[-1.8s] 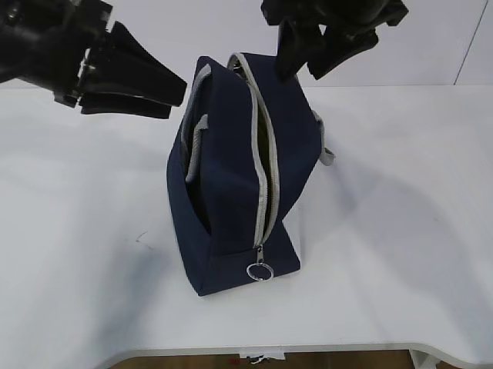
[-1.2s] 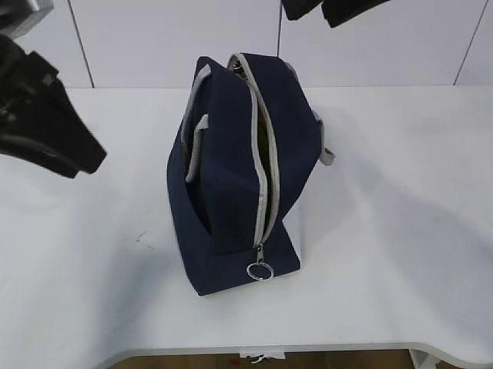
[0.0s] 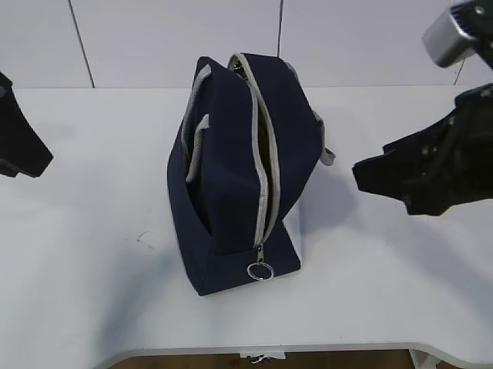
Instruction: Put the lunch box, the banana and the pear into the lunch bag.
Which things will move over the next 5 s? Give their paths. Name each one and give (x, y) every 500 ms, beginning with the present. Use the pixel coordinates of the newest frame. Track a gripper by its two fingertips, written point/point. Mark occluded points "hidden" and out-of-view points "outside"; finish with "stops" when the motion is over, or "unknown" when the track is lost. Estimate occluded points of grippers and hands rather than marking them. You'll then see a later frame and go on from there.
robot's right gripper: (357, 178)/(383, 159) (335, 234)/(351, 215) (303, 280)/(315, 259) (283, 300)/(297, 278) (268, 298)/(283, 270) (255, 296)/(270, 269) (248, 307)/(262, 282) (251, 302)/(259, 287) (251, 302)/(259, 287) (249, 286)/(259, 274) (250, 285)/(259, 273)

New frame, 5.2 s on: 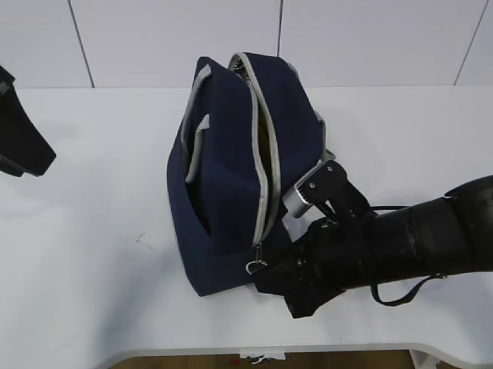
navy lunch bag: (240, 173) (240, 173) (240, 173) (239, 172) (238, 170) (233, 166) (224, 160) (212, 146) (208, 142) (206, 144) (197, 154)
robot's left gripper: (27, 166)/(45, 166) (27, 166)/(46, 166) (27, 166)/(46, 166) (29, 166)/(48, 165) (35, 165)/(53, 163) (34, 165)/(53, 163) (23, 166)/(41, 167) (70, 148)/(93, 153) (146, 142)/(167, 145) (164, 142)/(165, 142) (127, 173)/(127, 173)
robot's right gripper: (254, 285)/(263, 272) (258, 280)/(261, 276) (259, 279)/(259, 279) (263, 267)/(263, 266) (273, 235)/(273, 235) (259, 146)/(259, 146) (225, 94)/(225, 94) (203, 49)/(203, 49) (201, 39)/(201, 39) (200, 38)/(200, 38) (205, 39)/(205, 39)

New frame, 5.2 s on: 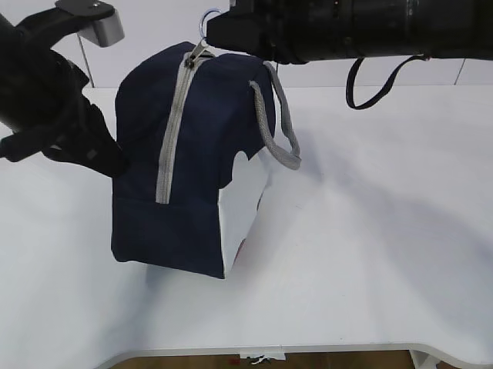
navy lunch bag: (193, 159) (180, 172) (171, 183) (167, 187) (162, 200) (160, 202) (158, 202) (150, 200) (142, 197) (132, 196) (117, 201)
robot's left gripper: (121, 169)/(121, 169) (93, 184)/(93, 184) (79, 197)/(79, 197) (75, 201)/(75, 201) (45, 166)/(65, 184) (90, 88)/(117, 101) (132, 102)/(152, 109) (139, 110)/(140, 110) (131, 118)/(131, 118) (109, 103)/(109, 103) (100, 103)/(101, 103)
robot's right gripper: (213, 36)/(213, 36) (236, 41)/(236, 41) (243, 38)/(243, 38) (235, 55)/(235, 55) (221, 69)/(221, 69) (216, 81)/(216, 81) (216, 81)/(216, 81) (212, 71)/(212, 71) (220, 47)/(220, 47) (229, 64)/(229, 64) (229, 89)/(229, 89)

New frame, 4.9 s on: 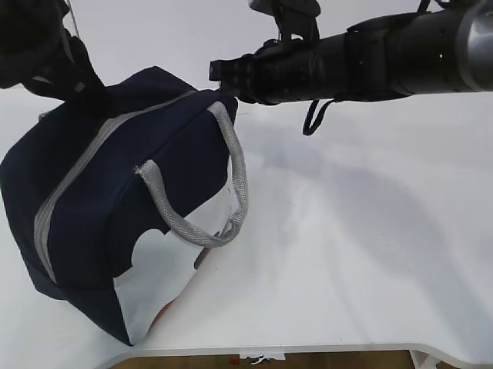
navy lunch bag: (119, 201) (110, 204) (108, 208) (108, 208) (109, 207) (110, 205) (111, 204) (112, 204) (111, 204) (109, 204) (106, 202)
robot's left gripper: (102, 104)/(102, 104) (97, 103)/(97, 103) (97, 83)/(114, 95) (127, 58)/(158, 69) (154, 86)/(157, 87) (147, 75)/(148, 75) (146, 76)/(147, 77) (145, 74)/(149, 76) (141, 65)/(160, 72) (139, 68)/(160, 75) (94, 67)/(115, 72)
robot's right gripper: (229, 86)/(229, 86) (225, 110)/(225, 110) (221, 112)/(221, 112) (221, 112)/(221, 112) (221, 112)/(221, 112) (223, 120)/(223, 120) (222, 127)/(222, 127) (222, 127)/(222, 127) (223, 120)/(237, 121) (218, 91)/(236, 90) (217, 83)/(234, 76)

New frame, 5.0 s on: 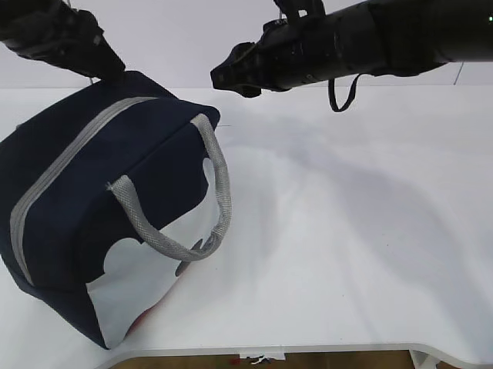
robot's left gripper: (98, 68)/(119, 74) (76, 67)/(97, 73) (26, 97)/(48, 102) outside outside outside stops
robot's right gripper: (217, 81)/(234, 76) (228, 96)/(245, 89) (257, 114)/(274, 105) (314, 104)/(332, 95) (355, 83)/(378, 76) (456, 75)/(482, 68) outside outside stops

